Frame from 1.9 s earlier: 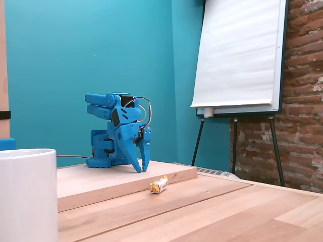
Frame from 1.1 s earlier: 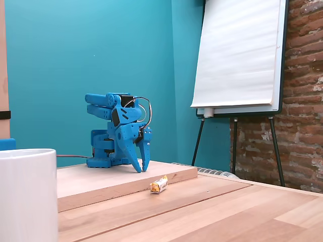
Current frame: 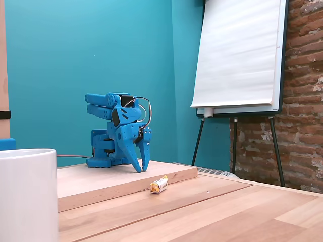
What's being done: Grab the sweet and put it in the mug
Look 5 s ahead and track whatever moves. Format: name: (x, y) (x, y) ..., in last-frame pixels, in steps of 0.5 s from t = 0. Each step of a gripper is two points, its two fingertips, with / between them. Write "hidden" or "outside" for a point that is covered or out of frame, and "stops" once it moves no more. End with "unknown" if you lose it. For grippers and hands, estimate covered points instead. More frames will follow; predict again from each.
blue robot gripper: (139, 172)/(144, 171) (139, 172)/(144, 171) (141, 164)/(146, 163) (150, 158)/(155, 156) (151, 170)/(156, 169) (151, 175)/(159, 174) (151, 175)/(163, 174) (145, 178)/(164, 175) (139, 181)/(165, 176) (137, 183)/(166, 177) (138, 184)/(168, 179)

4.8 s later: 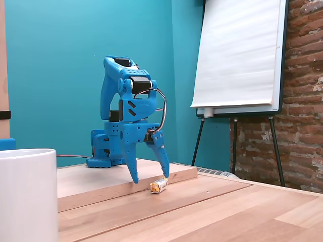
yellow and white wrapped sweet: (159, 185) (159, 185) (159, 185) (159, 185) (153, 186) (149, 184) (130, 120) (71, 92) (4, 86) (15, 81) hidden
blue robot gripper: (136, 183)/(167, 177) (140, 187)/(171, 181) (144, 190)/(175, 184) (143, 193)/(174, 187) (144, 193)/(160, 191) (143, 193)/(156, 189) (124, 127)/(137, 124) (67, 94)/(74, 94) (0, 86)/(4, 87) (1, 89)/(18, 85) (1, 91)/(18, 87)

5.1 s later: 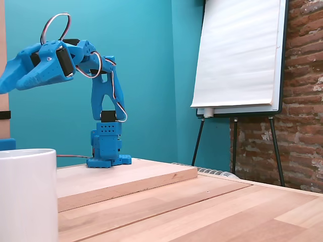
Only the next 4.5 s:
blue robot gripper: (1, 91)/(18, 87) (67, 104)/(86, 100) (126, 123)/(145, 118) (151, 156)/(164, 153) (159, 154)/(163, 152) stops

